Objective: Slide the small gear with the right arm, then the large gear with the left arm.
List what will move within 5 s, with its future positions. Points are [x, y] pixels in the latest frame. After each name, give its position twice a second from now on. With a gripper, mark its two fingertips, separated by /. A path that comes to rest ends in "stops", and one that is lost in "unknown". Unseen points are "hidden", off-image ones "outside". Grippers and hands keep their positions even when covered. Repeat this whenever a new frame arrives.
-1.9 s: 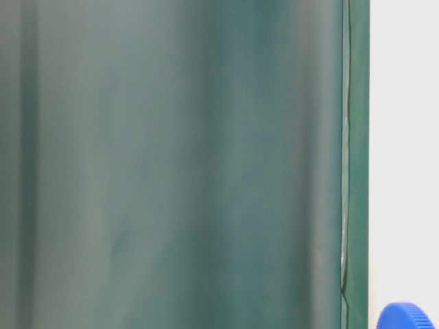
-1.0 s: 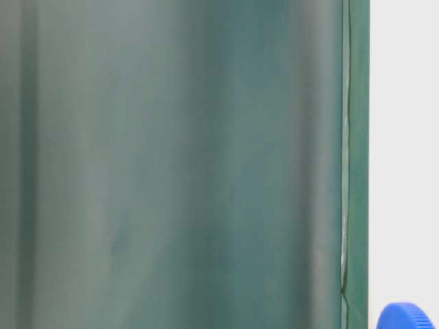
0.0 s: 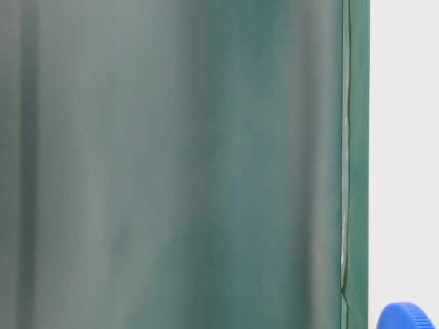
small blue gear: hidden hidden hidden hidden hidden [412, 17] [412, 121] [414, 240] [414, 264] [414, 265] [413, 221]
right gripper: outside outside outside outside outside [396, 9]/[396, 5] [393, 119]/[393, 115] [393, 242]/[393, 238] [394, 267]/[394, 263] [394, 267]/[394, 263] [393, 224]/[393, 220]

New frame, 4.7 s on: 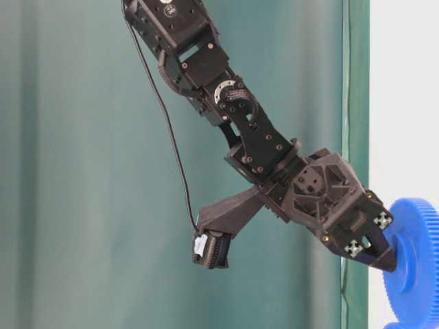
small blue gear: [414, 265] [412, 183] [411, 101] [409, 51] hidden hidden hidden hidden hidden hidden hidden
right gripper: [394, 267]/[394, 263] [392, 185]/[392, 182] [390, 103]/[390, 100] [389, 53]/[389, 50] outside outside outside outside outside outside outside

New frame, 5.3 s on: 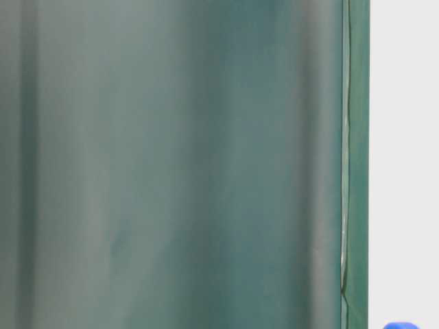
large blue gear: [401, 327] [401, 327] [401, 327] hidden [403, 317] [399, 213] [402, 95] [407, 25] [407, 44] [407, 92] [404, 195]
left gripper: outside outside outside outside outside [375, 182]/[376, 186] [381, 91]/[382, 94] [388, 9]/[389, 12] [388, 31]/[389, 34] [386, 86]/[387, 90] [382, 192]/[383, 196]

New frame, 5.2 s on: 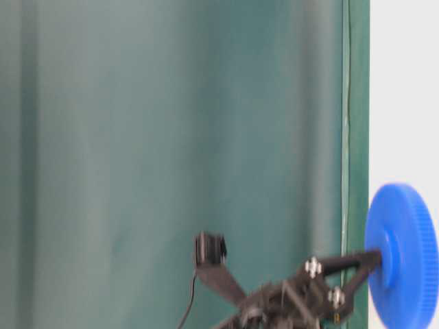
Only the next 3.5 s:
large blue gear: [402, 258] [398, 311] [396, 319] stops

